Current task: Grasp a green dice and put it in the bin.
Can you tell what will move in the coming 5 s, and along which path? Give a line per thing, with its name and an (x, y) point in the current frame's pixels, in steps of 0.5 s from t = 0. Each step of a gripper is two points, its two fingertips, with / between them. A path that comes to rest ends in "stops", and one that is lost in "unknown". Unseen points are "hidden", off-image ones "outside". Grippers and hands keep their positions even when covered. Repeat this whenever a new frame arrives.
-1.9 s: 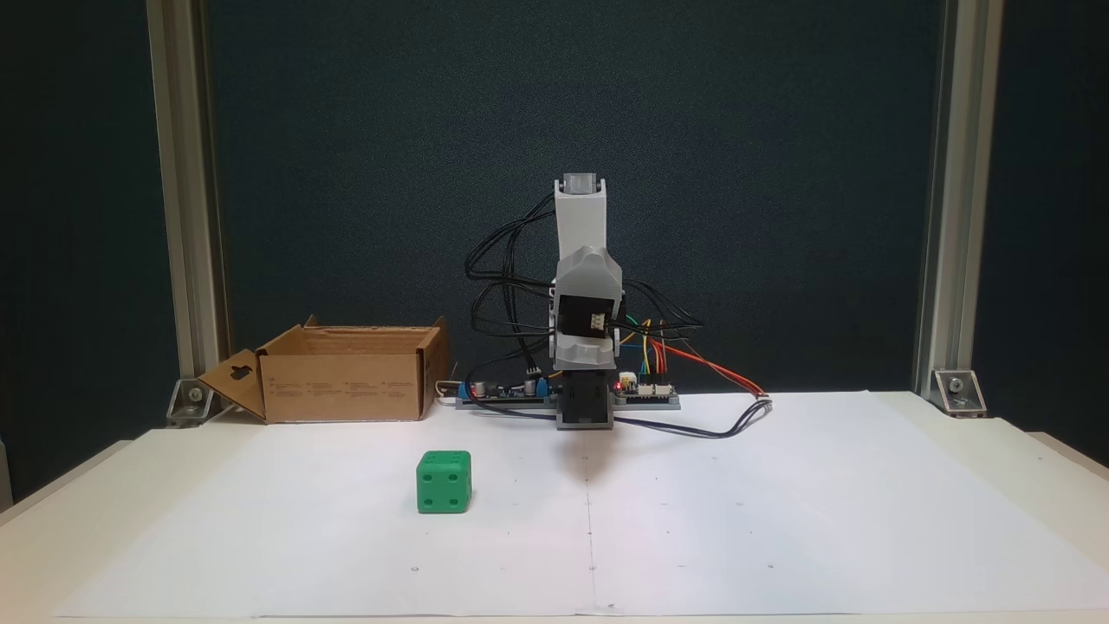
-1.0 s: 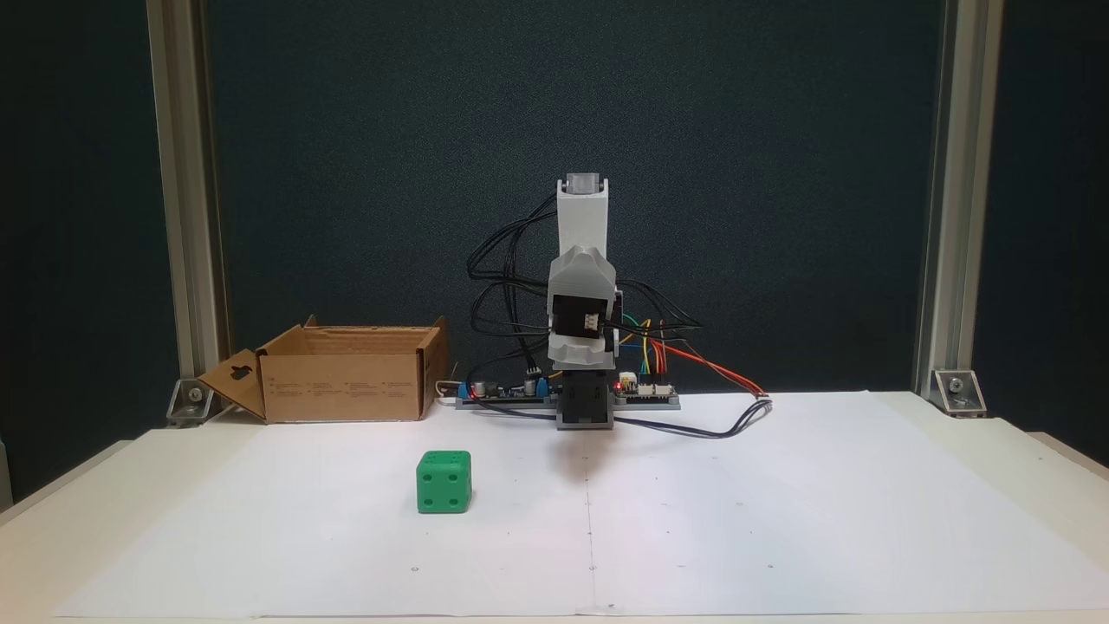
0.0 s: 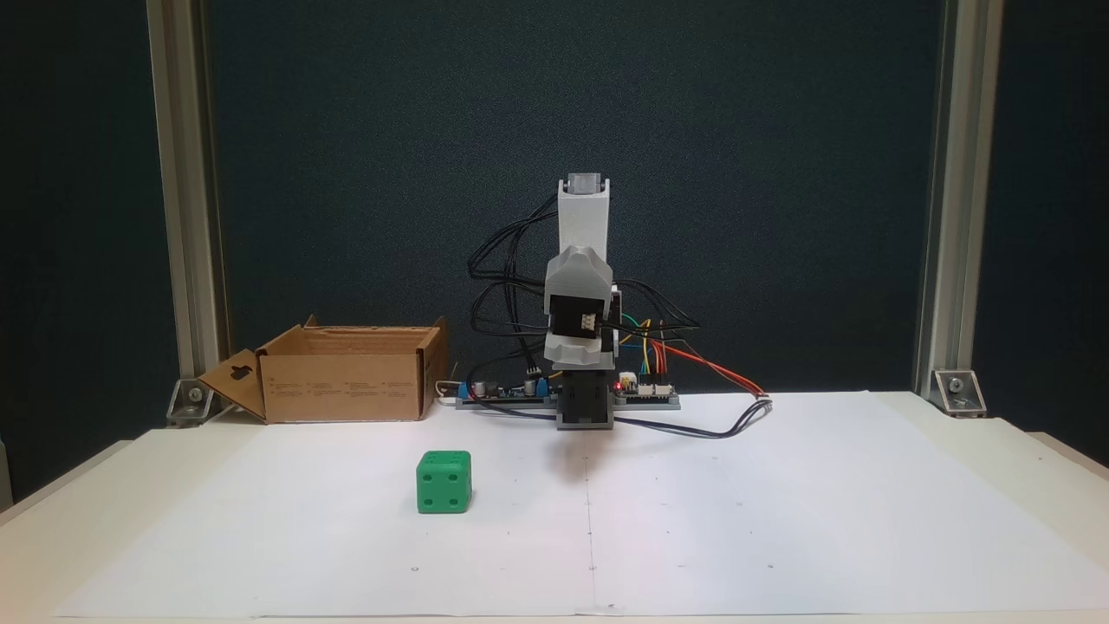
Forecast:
gripper: (587, 249)/(583, 324) (585, 270)/(582, 346) (562, 318)/(564, 369) (519, 345)/(540, 350) (473, 285)/(500, 297) (412, 317)/(442, 320) (422, 321)/(448, 322) (433, 350)/(455, 343) (413, 392)/(438, 374) (420, 420)/(445, 394) (421, 440)/(445, 414)

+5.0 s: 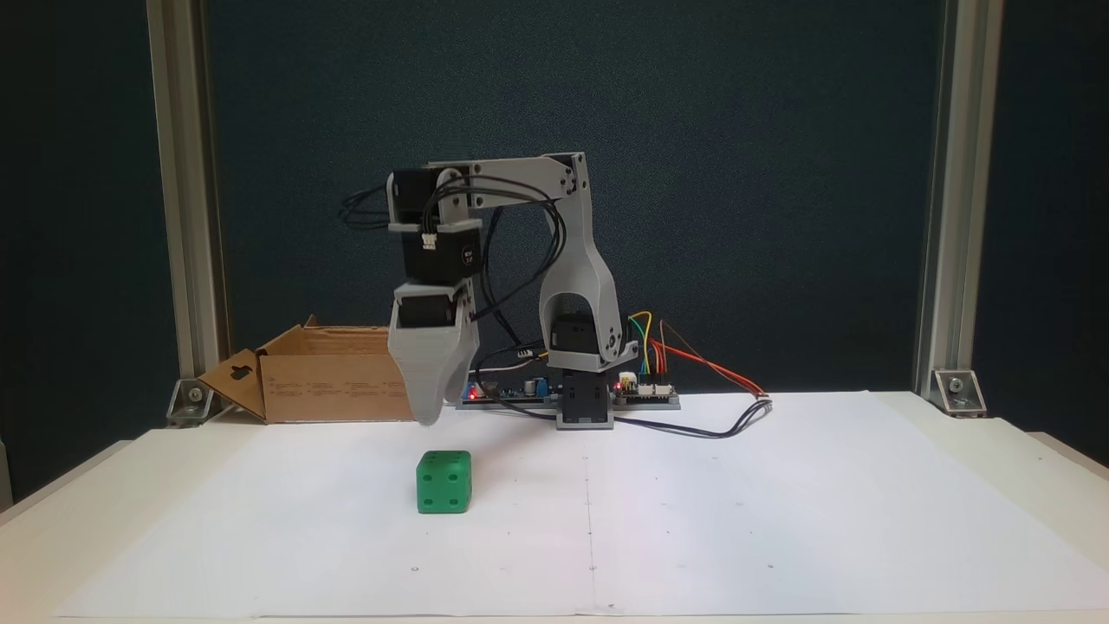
green dice: (444, 482) (444, 482) (444, 482) (444, 482) (444, 482) (444, 482) (444, 482) (444, 482) (444, 482) (439, 483) (460, 362)
gripper: (421, 440)/(445, 414) (428, 466)/(450, 439) (425, 471)/(447, 445) (422, 508)/(445, 476) (426, 517)/(448, 483) (431, 526)/(452, 490) (423, 531)/(445, 498) (425, 534)/(442, 510) (422, 536)/(439, 512) (417, 533)/(429, 519) (439, 395)/(449, 393)

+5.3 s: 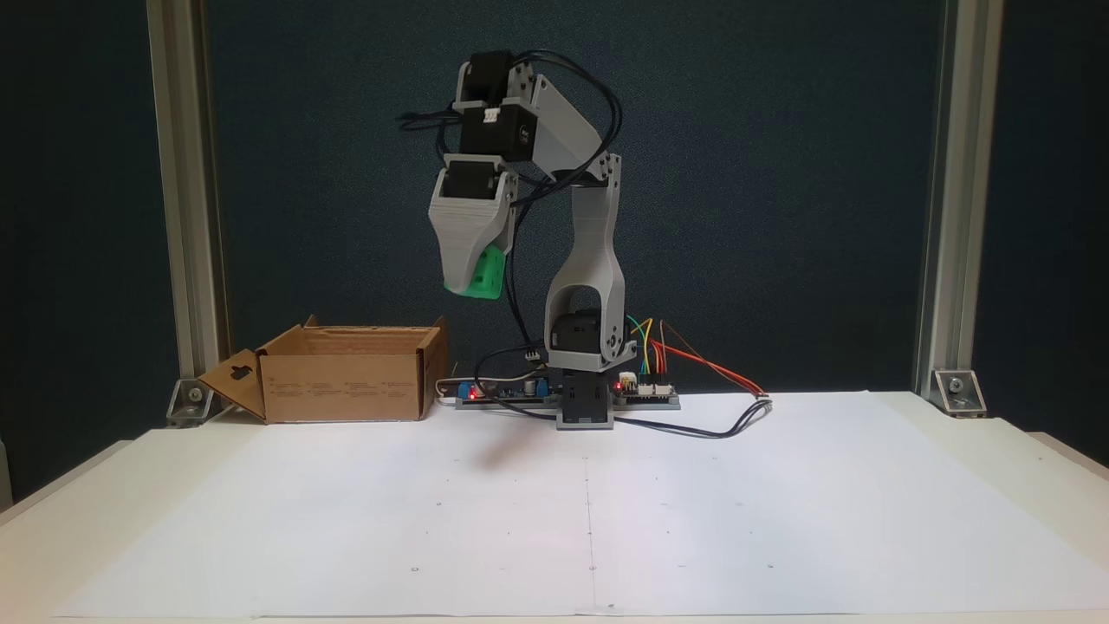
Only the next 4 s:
green dice: (477, 270) (379, 260) (338, 293) (364, 331) hidden hidden hidden hidden hidden
gripper: (450, 290)/(462, 296) (323, 263)/(351, 275) (305, 294)/(332, 302) (334, 335)/(361, 338) (255, 278)/(309, 301) (332, 178)/(377, 247) (587, 277)/(590, 337) (594, 219)/(597, 300) (593, 238)/(596, 317)

